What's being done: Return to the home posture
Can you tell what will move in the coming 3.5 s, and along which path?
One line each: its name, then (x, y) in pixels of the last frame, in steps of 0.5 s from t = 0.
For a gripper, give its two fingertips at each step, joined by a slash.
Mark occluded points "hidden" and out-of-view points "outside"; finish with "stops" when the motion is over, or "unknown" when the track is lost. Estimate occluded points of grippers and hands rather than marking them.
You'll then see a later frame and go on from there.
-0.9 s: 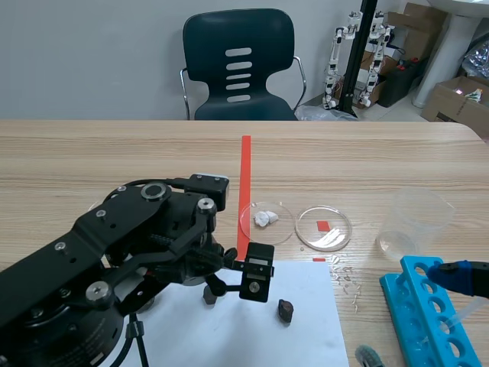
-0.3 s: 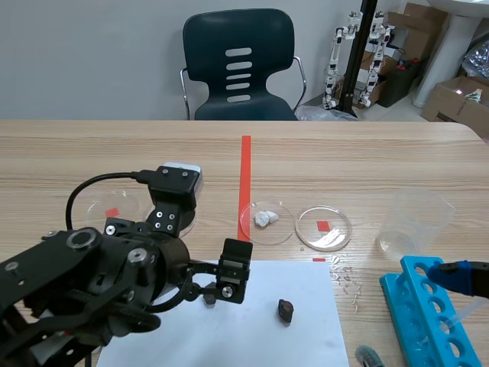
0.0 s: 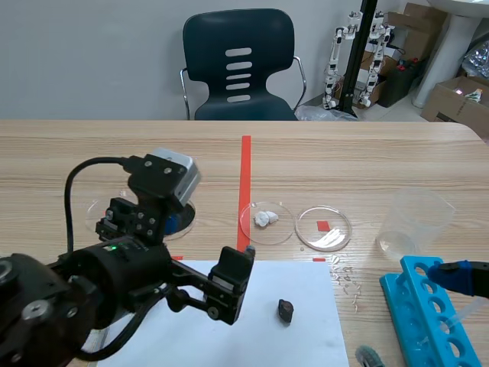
robot's left gripper: (182, 226)/(246, 252) (126, 222)/(180, 269) (39, 195)/(98, 231) (52, 207)/(104, 254) stops

